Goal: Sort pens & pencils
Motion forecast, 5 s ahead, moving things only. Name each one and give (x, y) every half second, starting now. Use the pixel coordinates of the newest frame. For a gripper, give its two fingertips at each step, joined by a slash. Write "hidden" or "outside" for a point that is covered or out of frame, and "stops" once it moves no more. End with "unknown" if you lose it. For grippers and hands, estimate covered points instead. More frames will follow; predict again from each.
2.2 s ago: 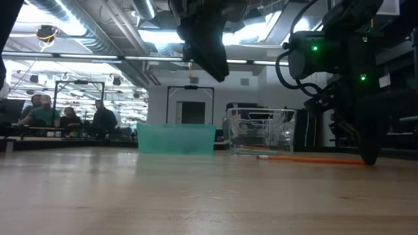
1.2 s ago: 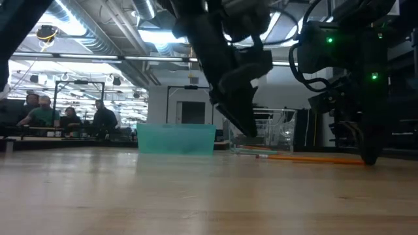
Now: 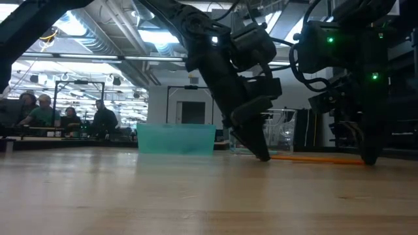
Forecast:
orange pencil: (314, 160) (311, 154) (308, 149) (276, 119) (248, 95) (246, 99) (251, 109) (253, 129) (255, 149) stops
robot's left gripper: (262, 164)/(264, 165) (261, 162)/(262, 162) (261, 148)/(262, 148) (261, 88)/(261, 88) (230, 94)/(230, 94) (235, 93)/(235, 93) (241, 102)/(241, 101) (239, 102)/(246, 100) (245, 95)/(252, 92) (248, 82)/(254, 77) (235, 32)/(240, 27)
robot's right gripper: (375, 176)/(375, 176) (377, 173)/(372, 171) (375, 120)/(369, 121) (388, 58)/(382, 64) (387, 43)/(380, 51) (388, 44)/(379, 51) (389, 45)/(379, 51) (389, 45)/(380, 52) (388, 44)/(379, 51) (364, 21)/(355, 29) outside

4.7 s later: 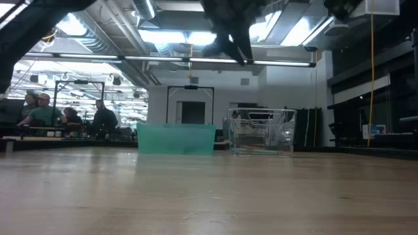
robot's left gripper: (245, 67)/(251, 62) (229, 10)/(234, 4) outside outside outside outside (139, 23)/(140, 17) (125, 30)/(125, 24) (119, 36)/(117, 30) (117, 47)/(115, 40) (117, 47)/(115, 41)
robot's right gripper: outside/(337, 4) outside outside outside outside outside outside/(325, 3) (331, 17)/(327, 24) (337, 29)/(332, 35) (339, 35)/(335, 41) (334, 50)/(329, 55)

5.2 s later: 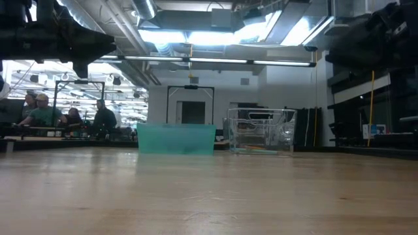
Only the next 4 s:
robot's left gripper: (117, 47)/(115, 41) (117, 50)/(115, 44) (117, 54)/(115, 48) stops
robot's right gripper: (332, 54)/(328, 59) (329, 64)/(325, 68) stops

